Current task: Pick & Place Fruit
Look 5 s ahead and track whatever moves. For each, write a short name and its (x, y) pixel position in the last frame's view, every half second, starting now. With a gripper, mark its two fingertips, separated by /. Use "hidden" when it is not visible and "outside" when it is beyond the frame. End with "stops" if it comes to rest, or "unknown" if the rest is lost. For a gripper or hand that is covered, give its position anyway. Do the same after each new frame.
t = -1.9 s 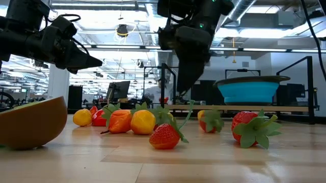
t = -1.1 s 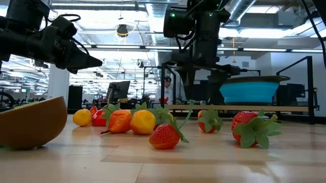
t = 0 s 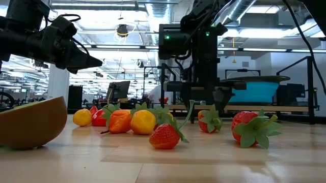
small yellow fruit: (204, 116) (204, 116) hidden (212, 66) (215, 59) (231, 74) hidden hidden hidden hidden hidden
robot's right gripper: (193, 124)/(215, 122) (197, 123)/(210, 123) (208, 110)/(214, 108) (209, 71)/(212, 70) (212, 62)/(216, 62) (232, 79)/(234, 78) (236, 83)/(240, 80) (218, 77)/(220, 76) (205, 57)/(206, 57) (216, 53)/(216, 53) (214, 82)/(214, 83)

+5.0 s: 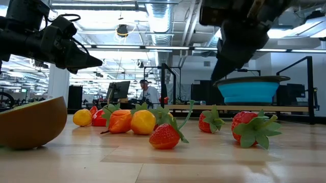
red strawberry with green leaves: (210, 121) (210, 121) (210, 121) (210, 121) (209, 121) (206, 121) (200, 115) (205, 90) (216, 62) (219, 54) (221, 50)
robot's right gripper: (213, 80)/(213, 81) (213, 88)/(209, 97) (204, 124)/(202, 125) (209, 128)/(206, 127) (208, 128)/(207, 128) (210, 128)/(209, 128) (213, 128)/(213, 128) (211, 100)/(211, 100) (229, 60)/(229, 60) (231, 49)/(231, 49) (228, 56)/(228, 56)

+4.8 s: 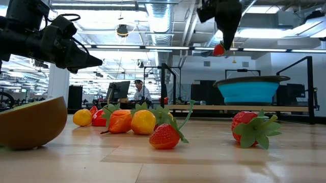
robot's right gripper: (227, 50)/(227, 50) (239, 68)/(239, 68) (238, 75)/(239, 75) (235, 66)/(235, 66) (213, 44)/(213, 44) (206, 62)/(206, 62) (219, 81)/(219, 81) (241, 80)/(241, 80) (248, 86)/(248, 86) (236, 88)/(236, 88) (222, 84)/(222, 84)

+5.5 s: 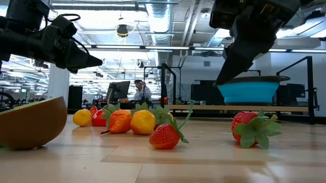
red strawberry with green leaves: (253, 129) (253, 129) (252, 129) (250, 123) (248, 108) (247, 93) (244, 82) (239, 74) (235, 67) (236, 70) hidden
robot's right gripper: (223, 75)/(218, 84) (234, 54)/(219, 71) (246, 100)/(219, 109) (265, 137)/(233, 136) (255, 136)/(238, 136) (248, 124)/(238, 127) (234, 42)/(230, 52) (239, 52)/(239, 57) (230, 65)/(232, 67) (230, 70)/(234, 71) (231, 71)/(237, 73)

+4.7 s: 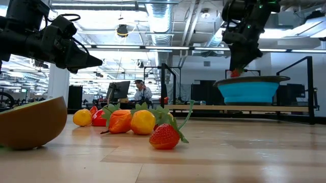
robot's right gripper: (230, 71)/(235, 72) (230, 68)/(235, 70) (221, 51)/(221, 53) (189, 28)/(189, 31) (155, 57)/(156, 60) (148, 74)/(148, 77) (151, 76)/(154, 87) (155, 84)/(159, 93) (158, 105)/(161, 109) (158, 127)/(162, 128) (159, 126)/(162, 127)

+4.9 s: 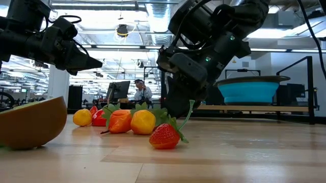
small orange fruit: hidden hidden (177, 83) (209, 55) (234, 63) hidden hidden hidden hidden hidden hidden
robot's right gripper: (159, 126)/(162, 127) (159, 126)/(162, 127) (171, 86)/(173, 89) (203, 49)/(204, 53) (233, 67)/(235, 67) (239, 79)/(242, 78) (236, 80)/(241, 78) (206, 55)/(209, 56) (185, 4)/(187, 12) outside (171, 34)/(171, 44)

